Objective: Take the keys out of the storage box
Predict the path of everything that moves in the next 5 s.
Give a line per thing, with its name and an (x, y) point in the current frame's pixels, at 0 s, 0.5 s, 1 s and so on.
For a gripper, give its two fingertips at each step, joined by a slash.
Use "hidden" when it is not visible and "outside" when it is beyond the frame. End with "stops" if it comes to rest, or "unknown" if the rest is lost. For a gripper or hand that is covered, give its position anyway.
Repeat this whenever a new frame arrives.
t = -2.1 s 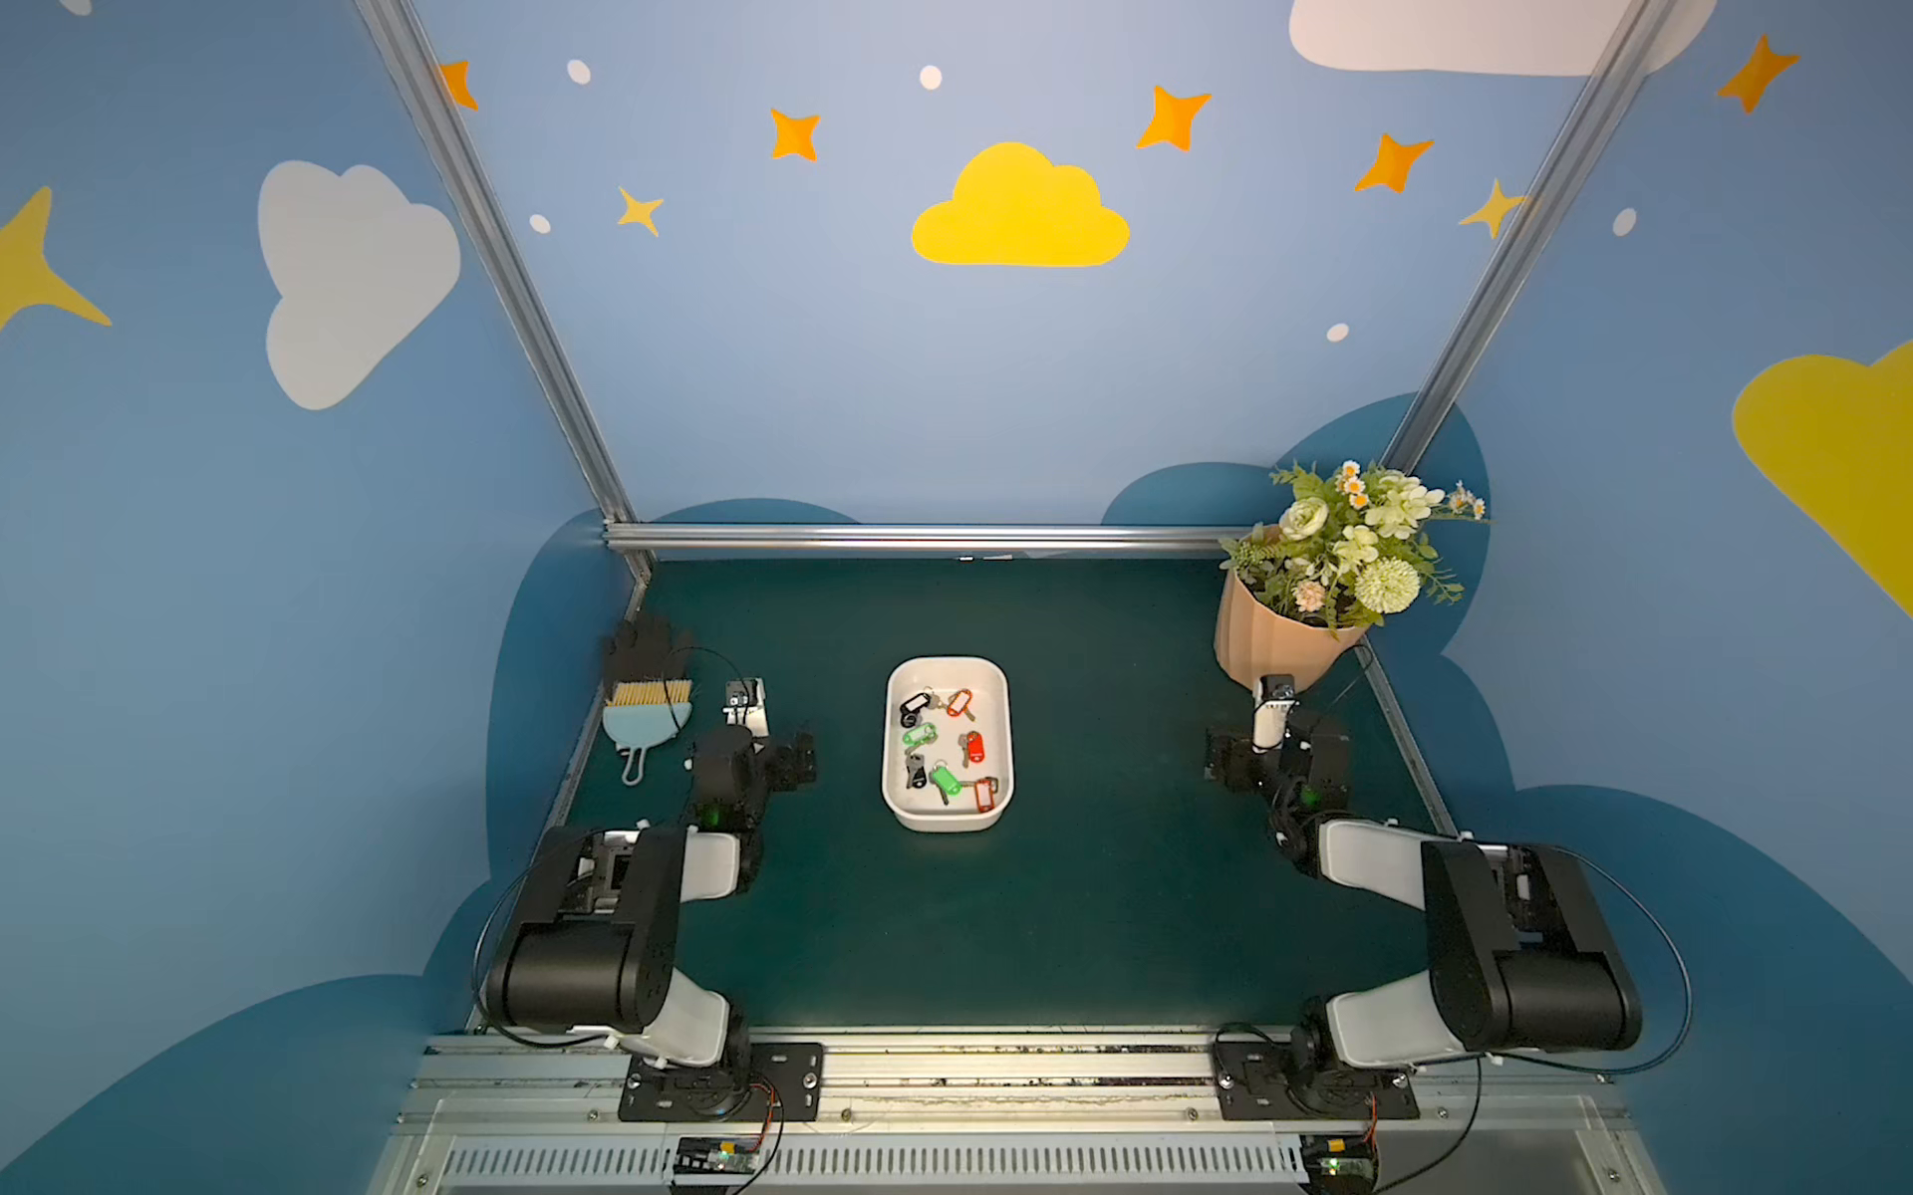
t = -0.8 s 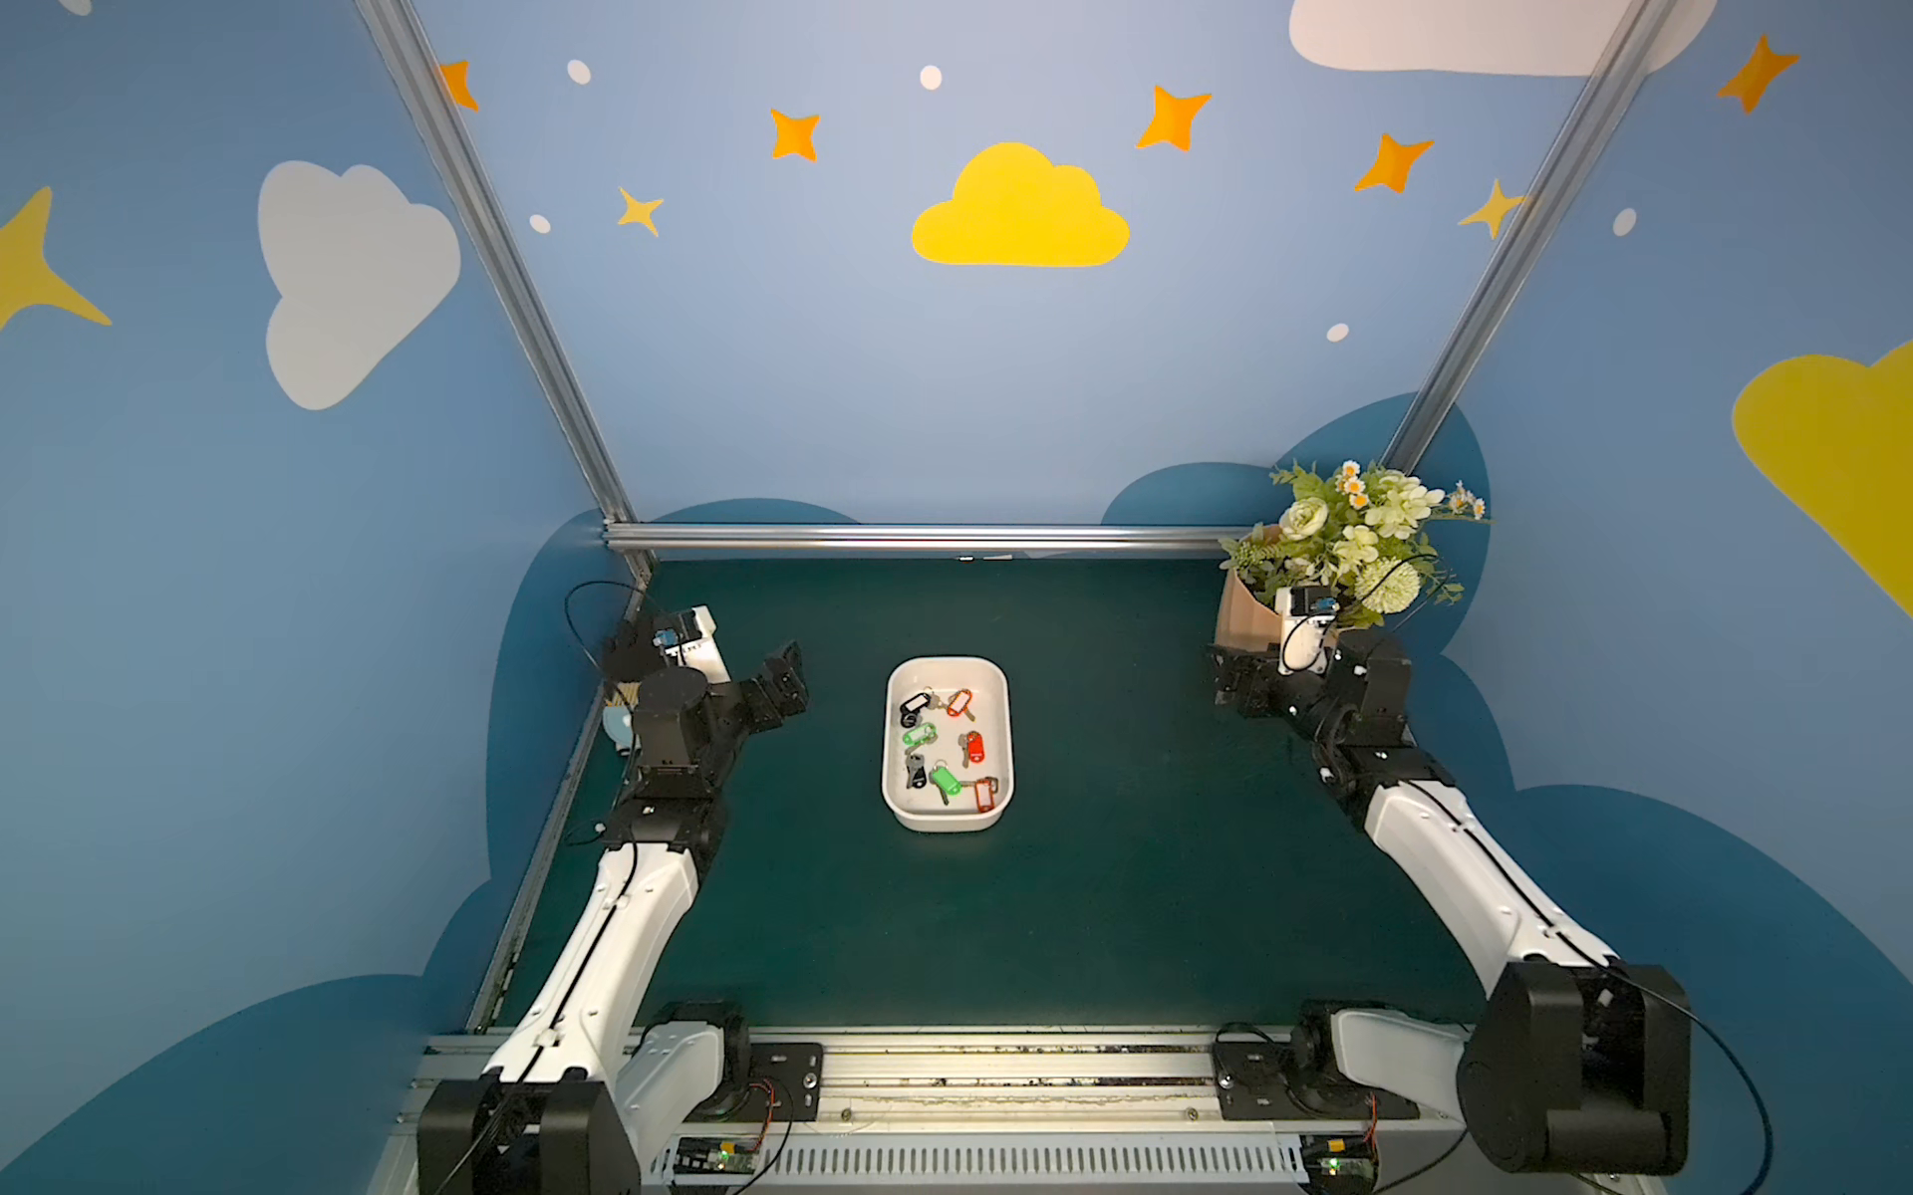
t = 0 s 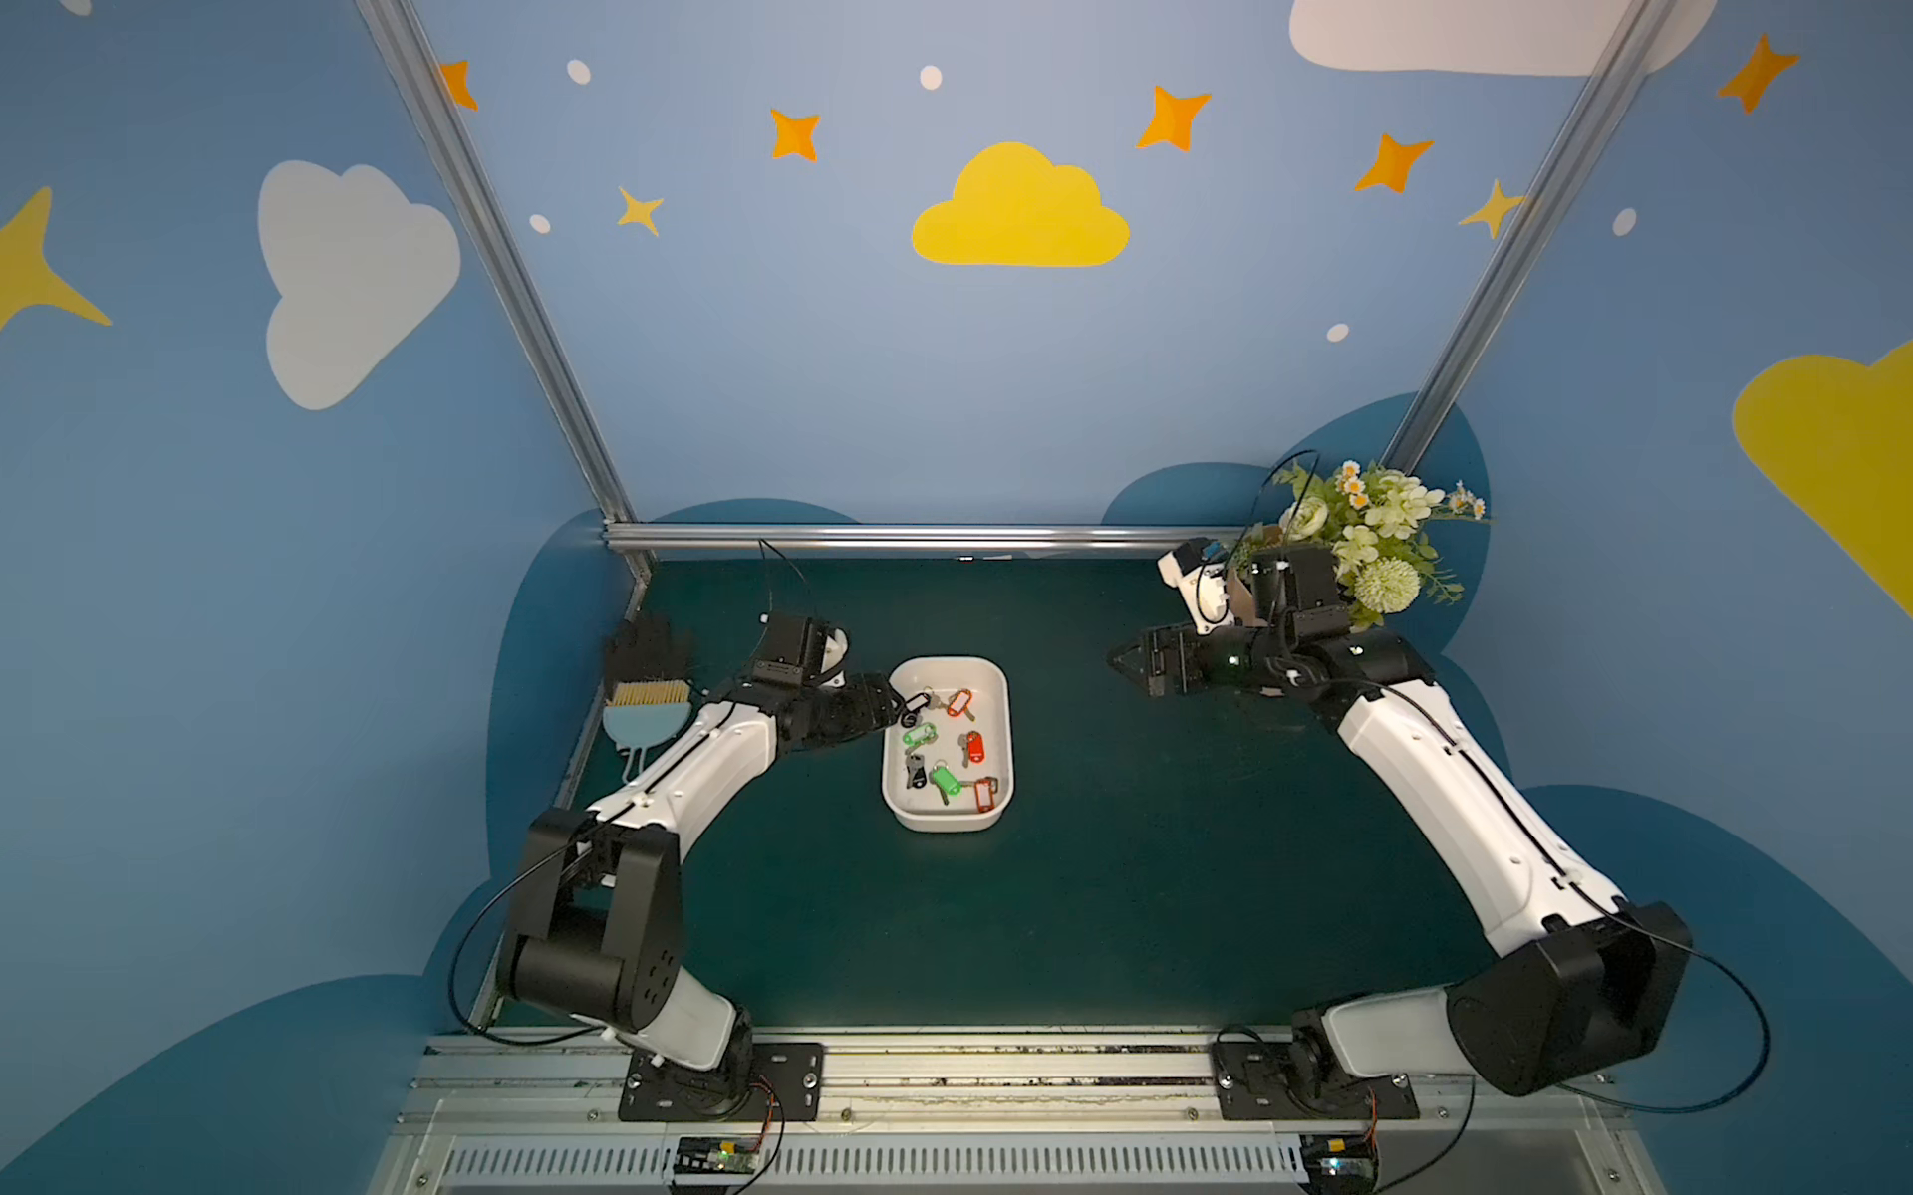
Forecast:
white storage box: (948, 741) (954, 741) (985, 744) (1004, 744) stops
key with pale green tag: (918, 738) (923, 738) (949, 739) (968, 741) (968, 741) (968, 741) (968, 741) (968, 741) (970, 739) (978, 715) (986, 690)
key with solid black tag: (915, 771) (921, 771) (949, 774) (968, 774) stops
key with solid red tag: (971, 747) (977, 747) (1003, 747) (1019, 747) stops
key with bright green tag: (945, 783) (951, 783) (979, 786) (998, 786) stops
left gripper: (903, 714)/(900, 696) (928, 716)/(931, 701) (963, 724)/(963, 708) (962, 729)/(959, 708) (888, 744)/(882, 708) (867, 750)/(858, 714) (867, 750)/(858, 715) (867, 753)/(858, 717) stops
right gripper: (1127, 684)/(1109, 657) (1107, 703)/(1089, 677) (1075, 706)/(1058, 686) (1030, 715)/(1015, 697) (995, 732)/(977, 714) (974, 744)/(953, 726) (974, 744)/(954, 730) (971, 743)/(958, 733) (971, 735)/(965, 729) (983, 708)/(977, 702) (995, 681)/(989, 675)

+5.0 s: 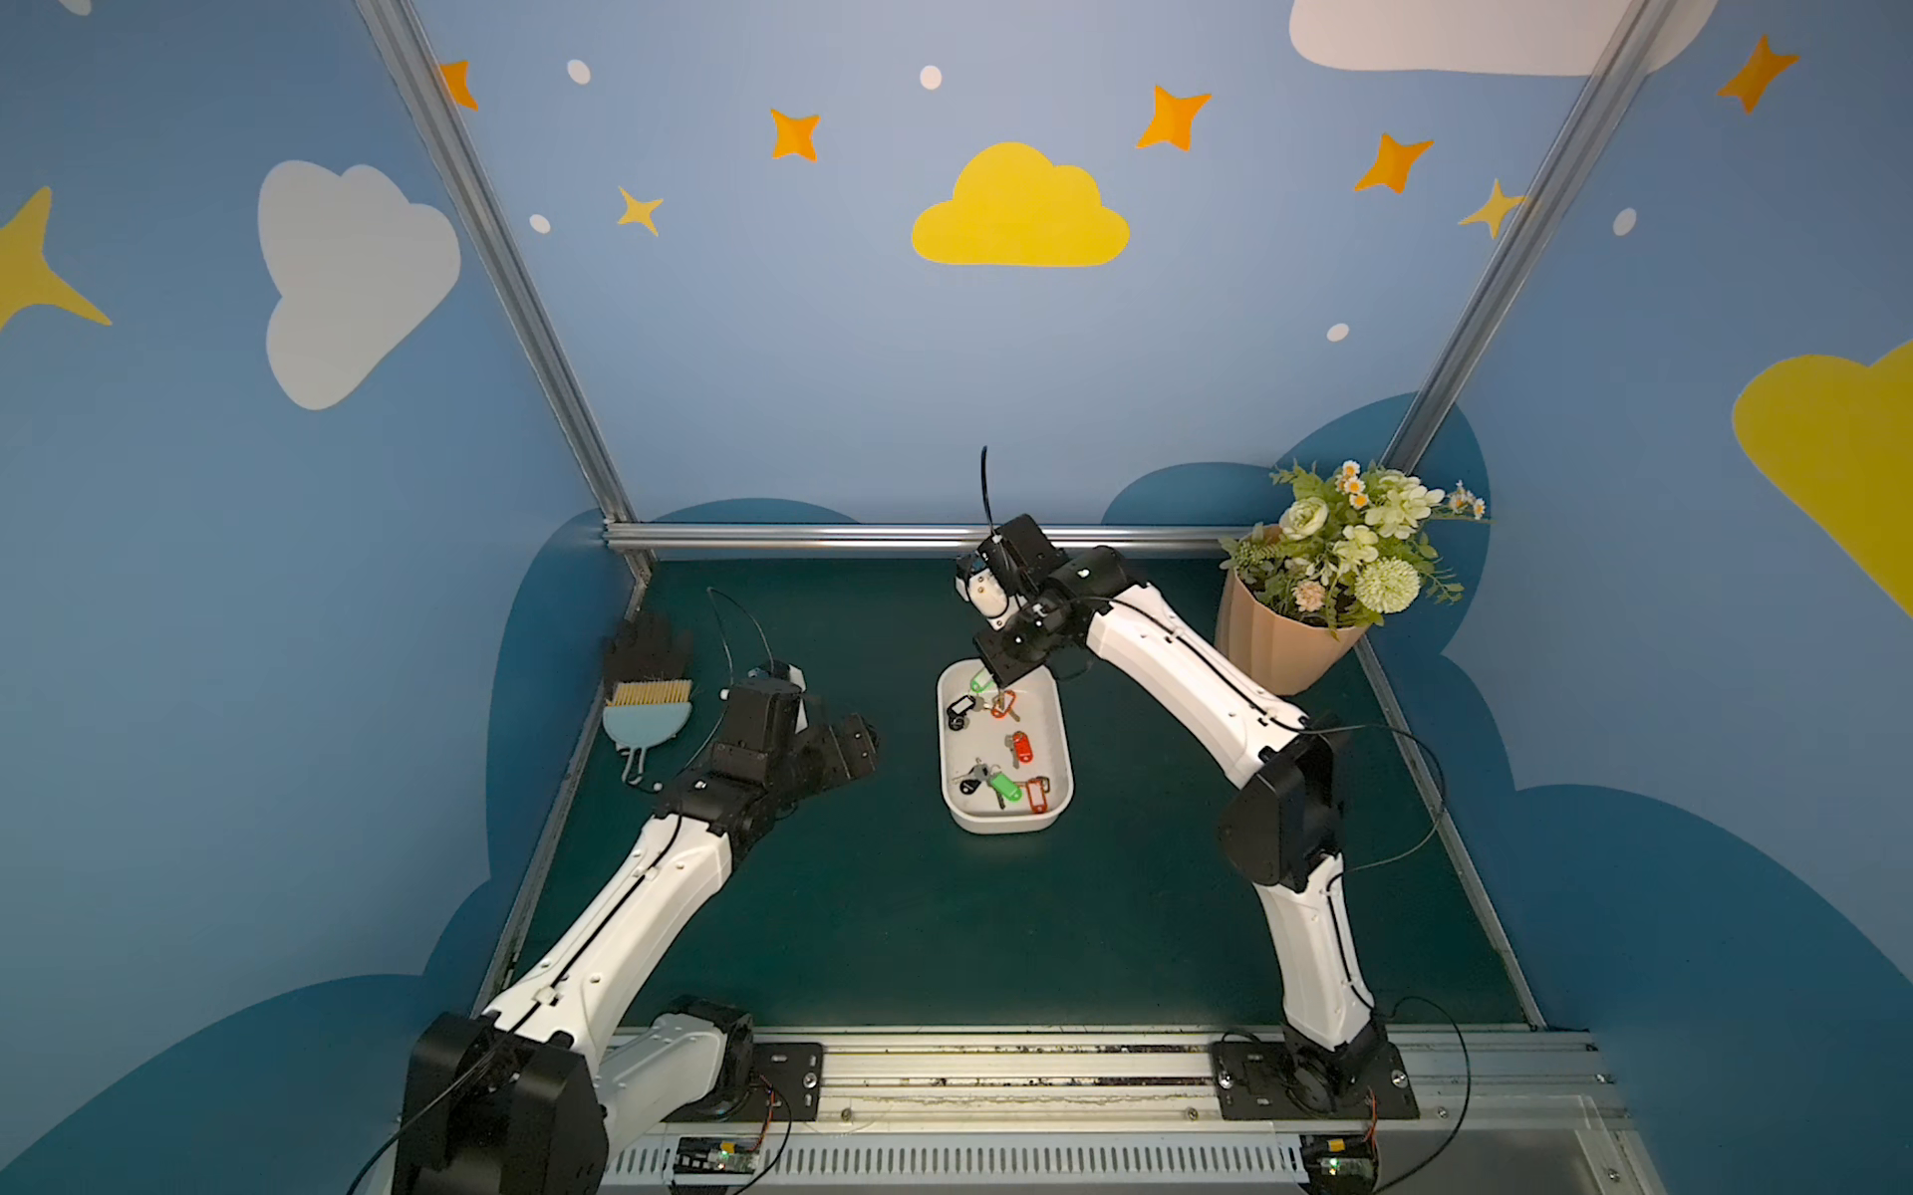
key with pale green tag: (986, 690) (1094, 690) (1091, 717) (1091, 702) (1091, 702) (1091, 702) (1091, 702) (1091, 702) (1091, 702) hidden hidden
left gripper: (876, 765)/(867, 729) (906, 774)/(903, 738) (906, 774)/(903, 738) (903, 774)/(903, 738) (910, 771)/(910, 738) (933, 766)/(938, 747) (934, 747)/(943, 730) stops
right gripper: (995, 681)/(989, 675) (1103, 681)/(1097, 675) (1106, 702)/(1100, 699) (1106, 696)/(1097, 693) (1111, 679)/(1095, 671) (1052, 692)/(1034, 678) (1018, 726)/(1000, 713) (997, 758)/(979, 746) stops

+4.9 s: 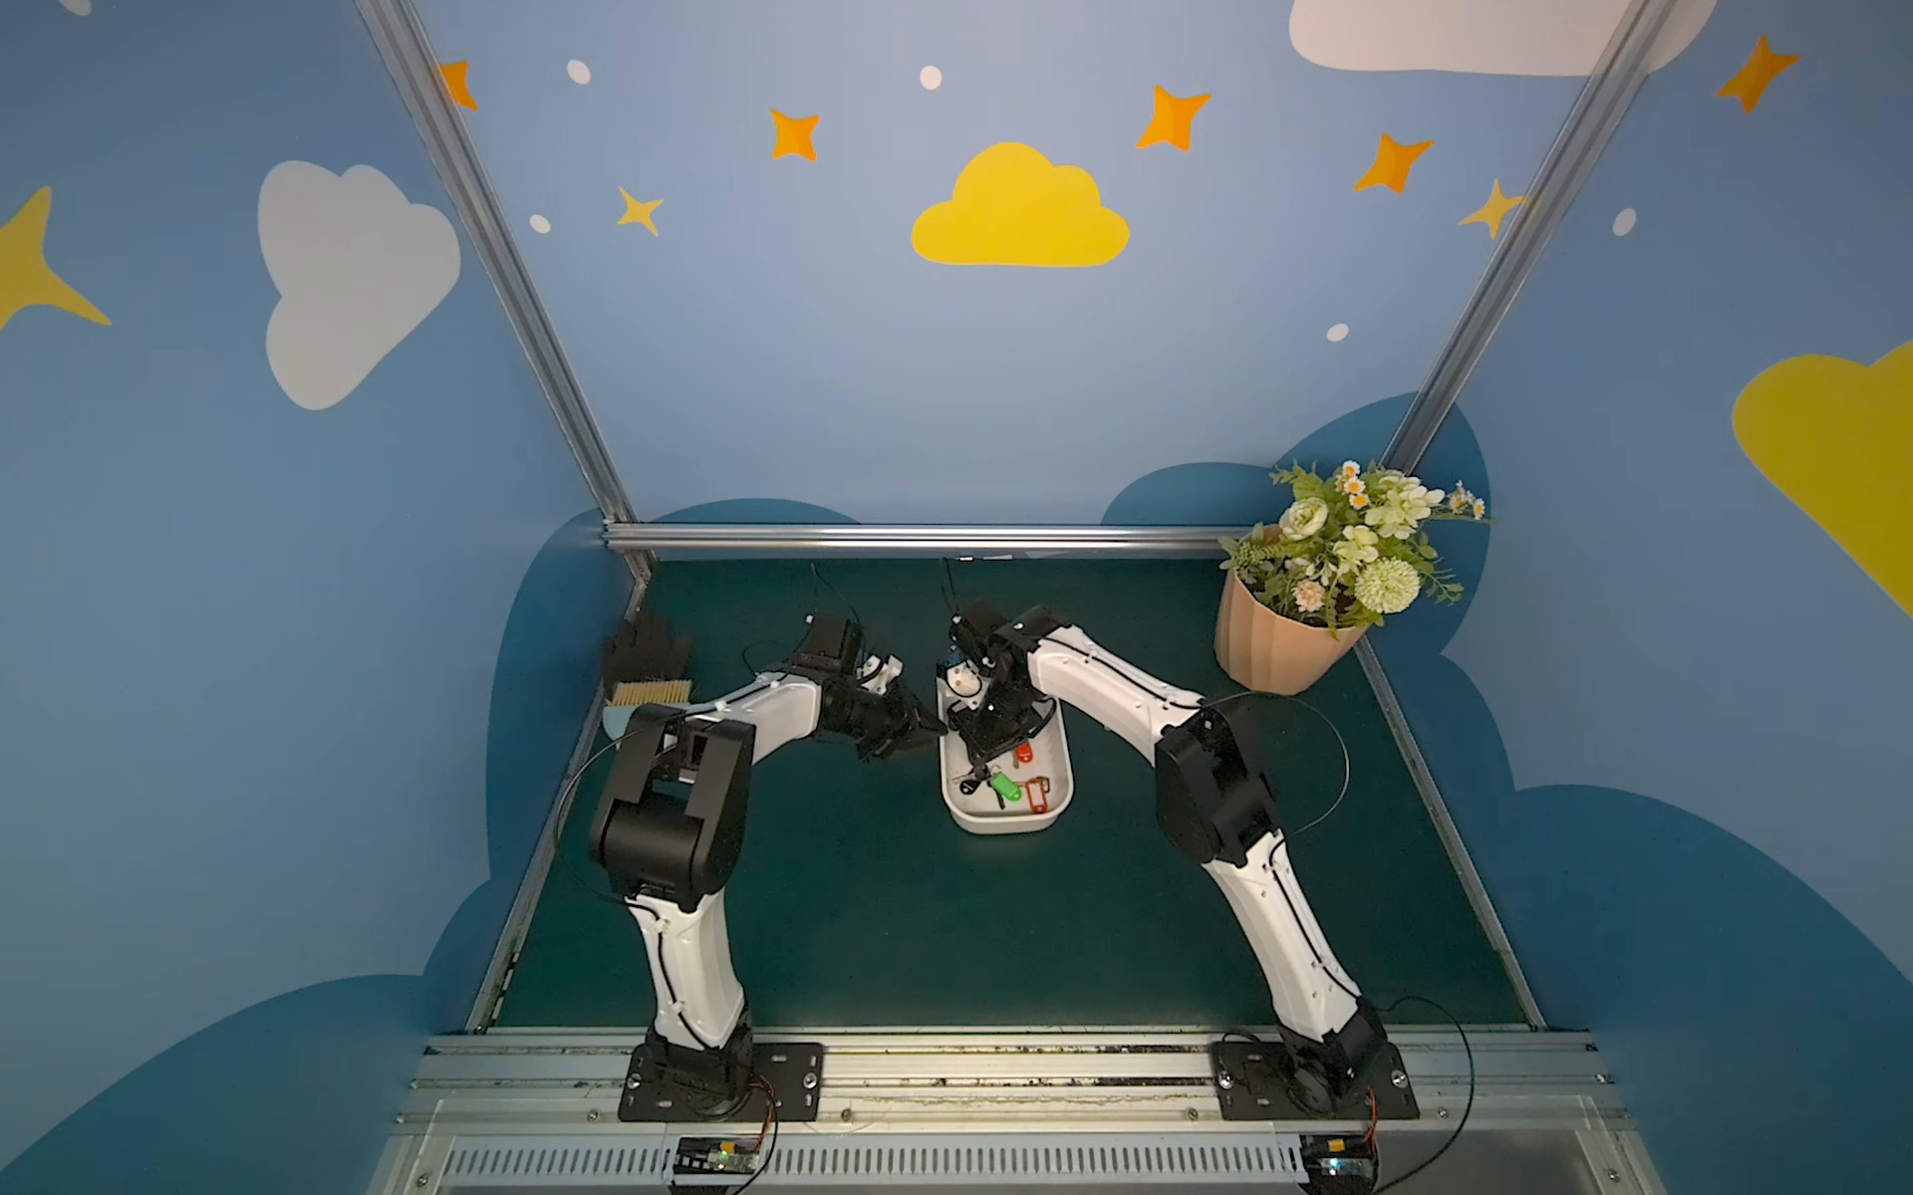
key with solid black tag: (974, 777) (981, 753) (987, 729) (1034, 718) (1109, 714) (1107, 734) (1105, 754) stops
left gripper: (936, 741)/(953, 726) (931, 732)/(949, 717) (926, 723)/(944, 709) (914, 711)/(924, 689) (897, 696)/(894, 663) (892, 699)/(889, 665) (888, 703)/(885, 668) (885, 705)/(882, 669) (897, 709)/(898, 683) (915, 720)/(927, 705) (929, 728)/(945, 716)
right gripper: (983, 768)/(977, 762) (988, 747)/(982, 741) (993, 725)/(987, 719) (1042, 714)/(1036, 708) (1121, 708)/(1115, 702) (1113, 725)/(1106, 719) (1105, 742)/(1097, 736) (1106, 750)/(1088, 744) (1093, 729)/(1072, 719) (1034, 711)/(1016, 699) (1020, 731)/(1001, 722)

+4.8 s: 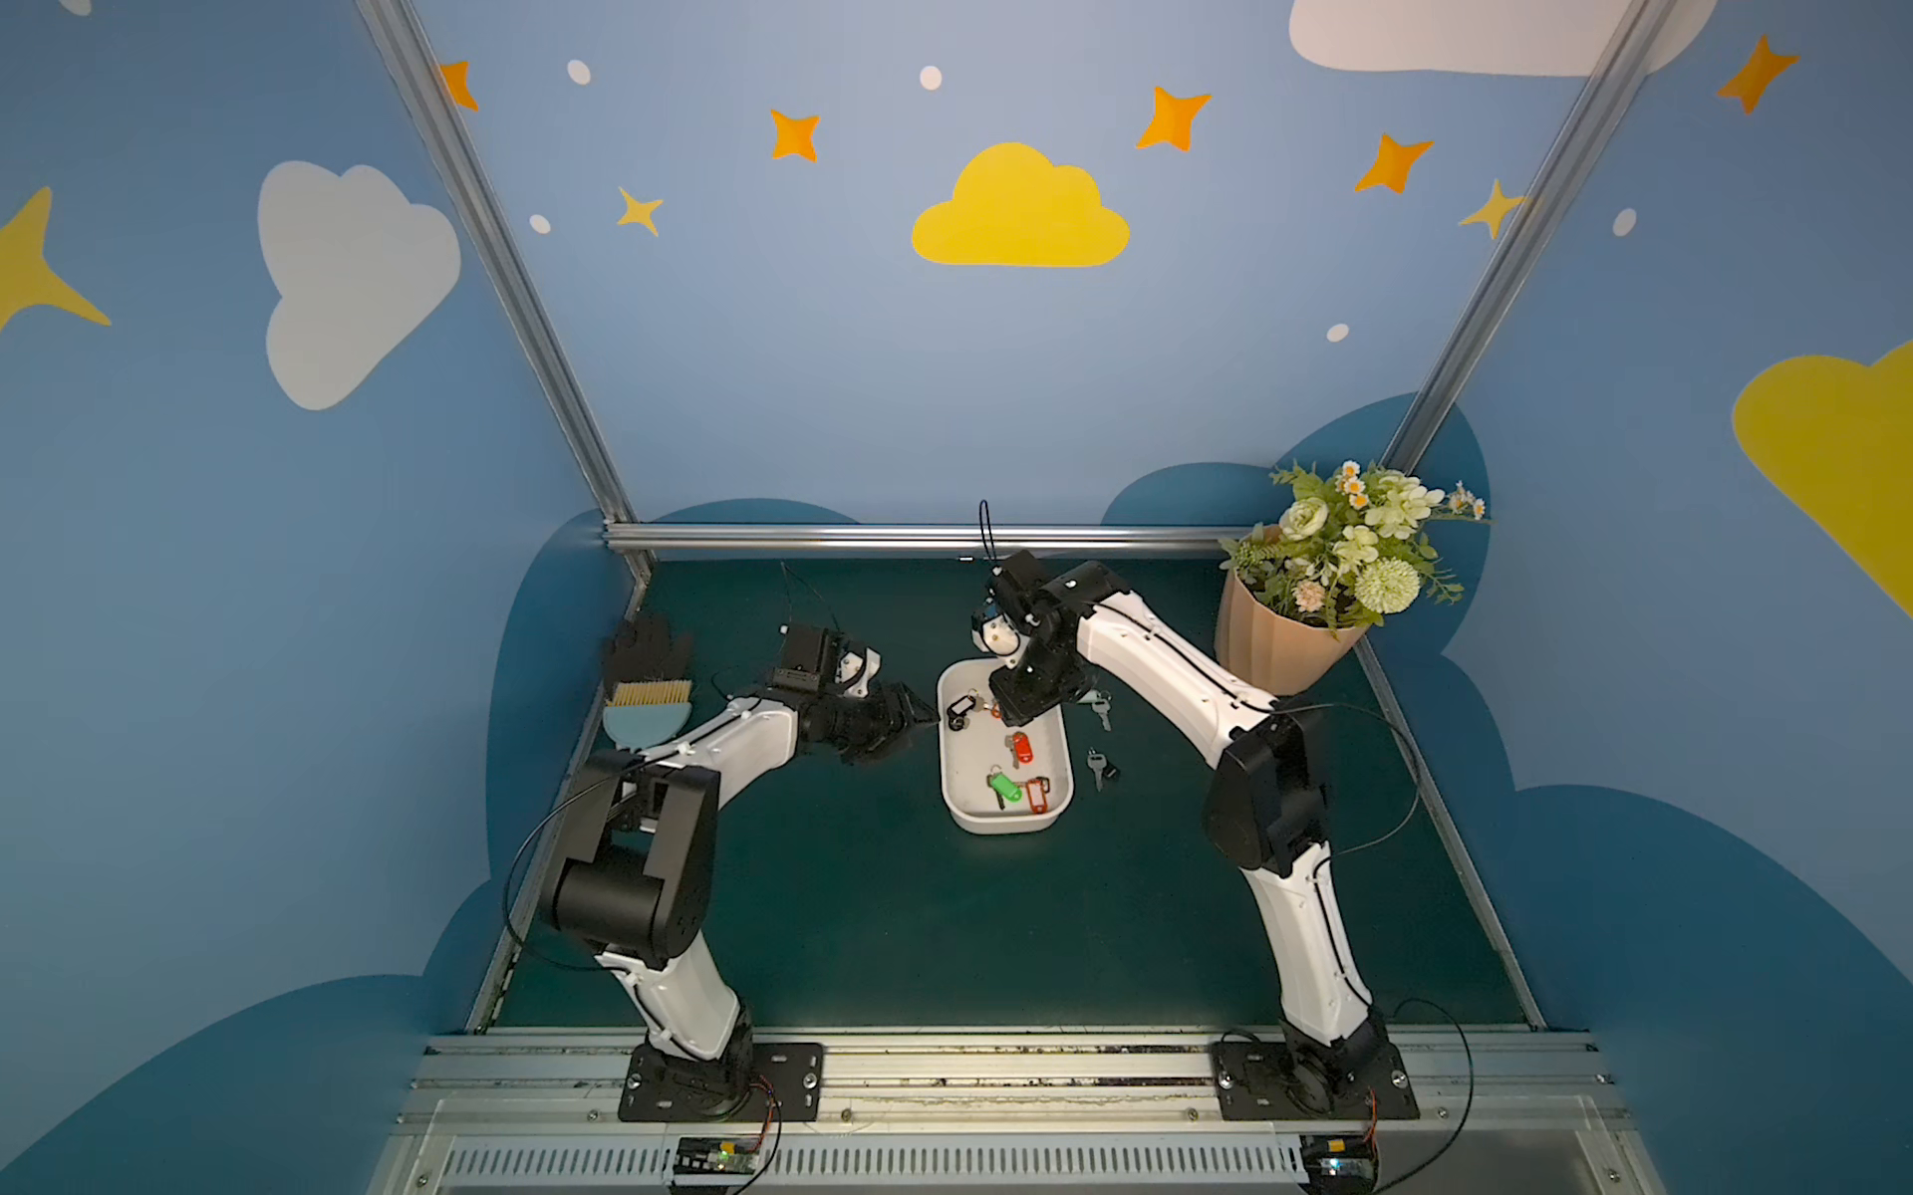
key with solid red tag: (1019, 747) (1019, 747) (1025, 750) (1021, 745) (1019, 741) (1018, 737) hidden (1007, 696) (1038, 668) (1100, 708) (1126, 786)
right gripper: (1016, 726)/(998, 714) (1028, 741)/(1007, 738) (1031, 747)/(1010, 744) (1022, 740)/(1006, 737) (1016, 738)/(1004, 735) (1012, 735)/(1003, 732) (1006, 723)/(997, 720) (1012, 697)/(1003, 694) (1050, 667)/(1041, 662) (1109, 705)/(1100, 699) (1131, 782)/(1122, 777)

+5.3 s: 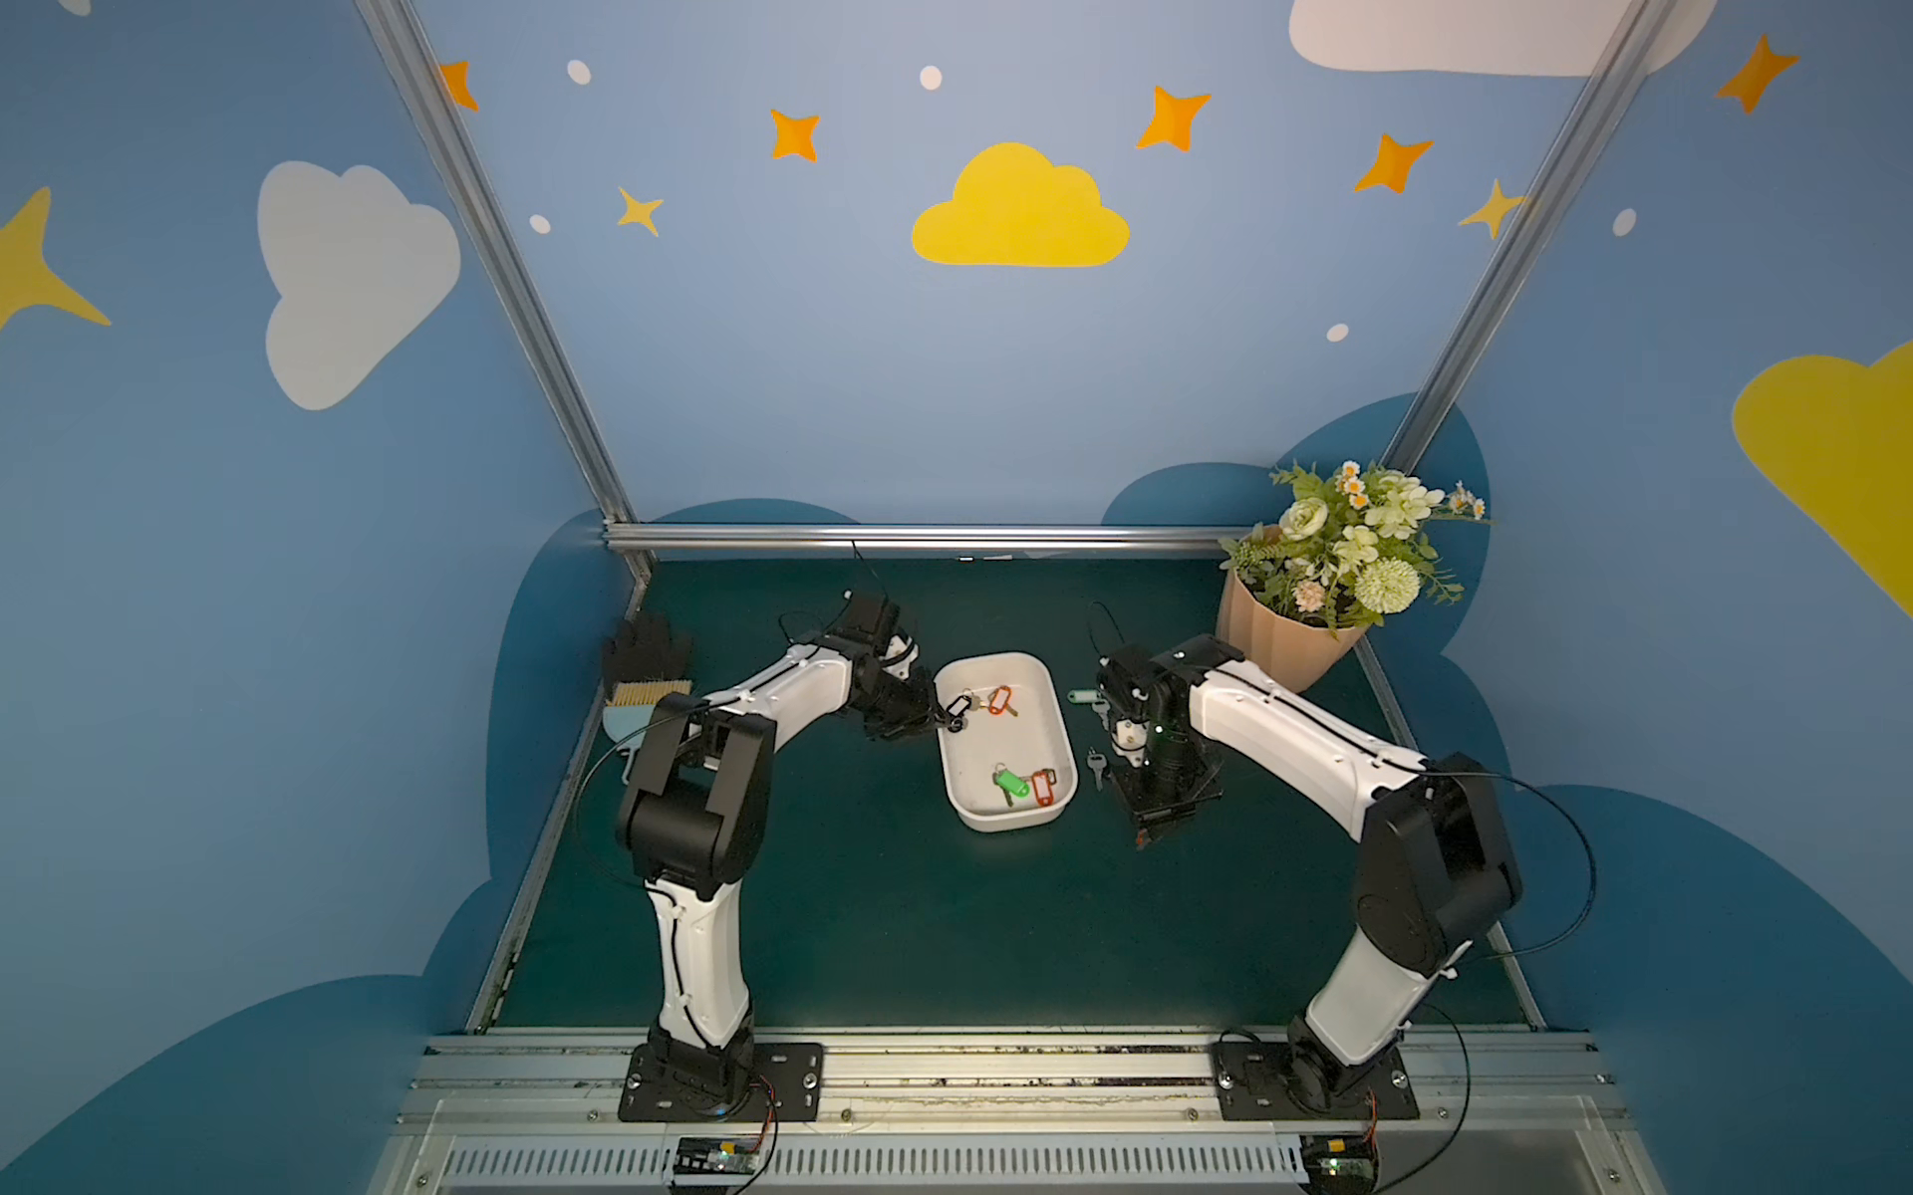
left gripper: (939, 729)/(956, 720) (930, 720)/(945, 711) (930, 717)/(945, 708) (925, 697)/(942, 683) (912, 715)/(918, 695) (890, 739)/(890, 711) stops
right gripper: (1145, 828)/(1136, 825) (1130, 828)/(1121, 825) (1127, 819)/(1103, 819) (1127, 799)/(1100, 799) (1072, 740)/(1047, 735) (1004, 763)/(983, 757) (995, 777)/(974, 771) (992, 780)/(975, 775) (986, 777)/(976, 774) (982, 772)/(973, 769) (980, 762)/(971, 759)

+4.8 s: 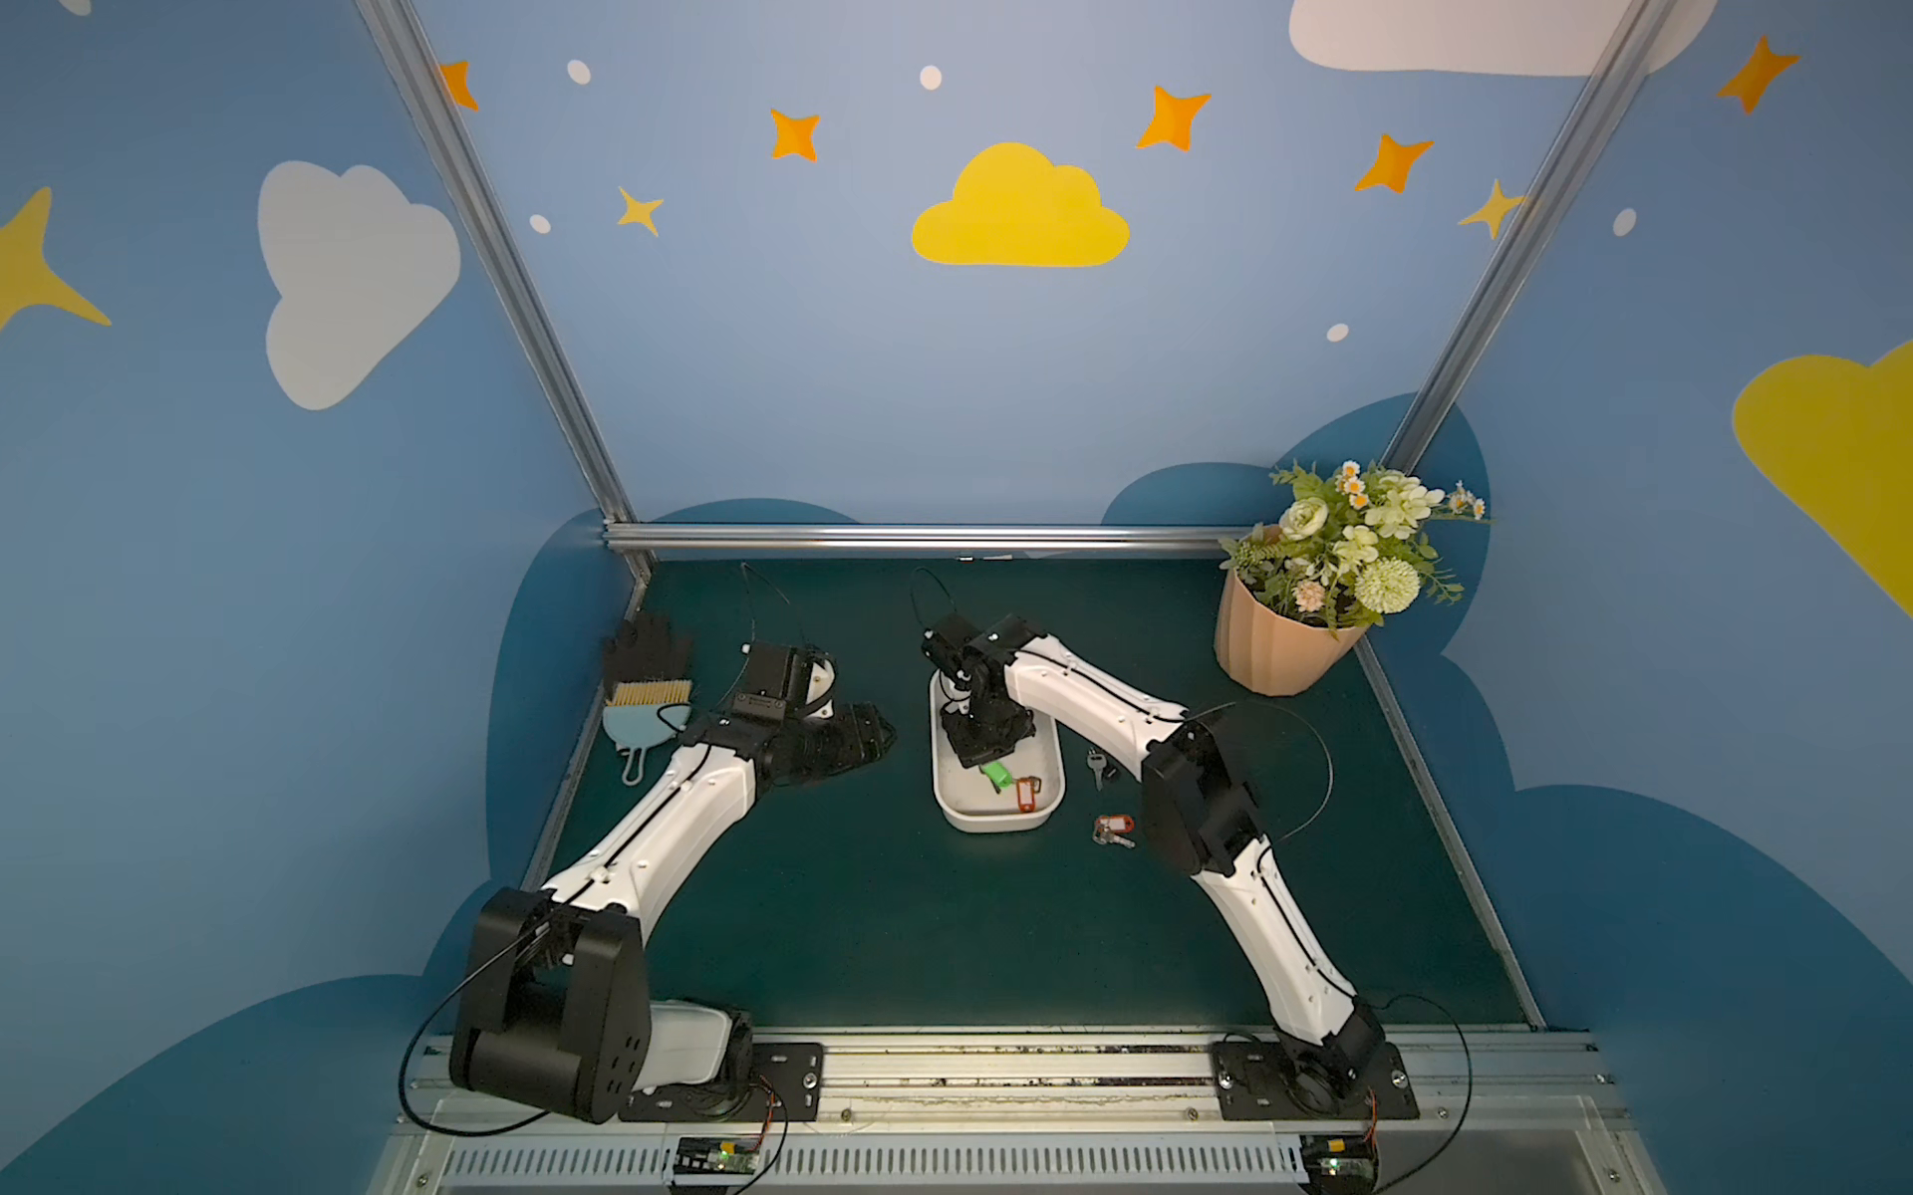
key with bright green tag: (995, 774) (986, 756) (1050, 761) (1128, 821) (1145, 912) (1134, 909) stops
left gripper: (891, 747)/(888, 717) (891, 744)/(888, 714) (889, 742)/(886, 712) (888, 732)/(887, 702) (885, 729)/(885, 699) (885, 729)/(882, 699) (885, 732)/(882, 702) (912, 717)/(921, 697) (928, 715)/(940, 701) (936, 724)/(953, 711) (939, 726)/(956, 717)
right gripper: (980, 768)/(971, 765) (980, 750)/(971, 747) (1044, 757)/(1035, 752) (1122, 818)/(1113, 814) (1141, 903)/(1132, 900) (1122, 900)/(1113, 897) (1118, 877)/(1095, 874) (1066, 735)/(1042, 732) (1010, 697)/(983, 694) stops

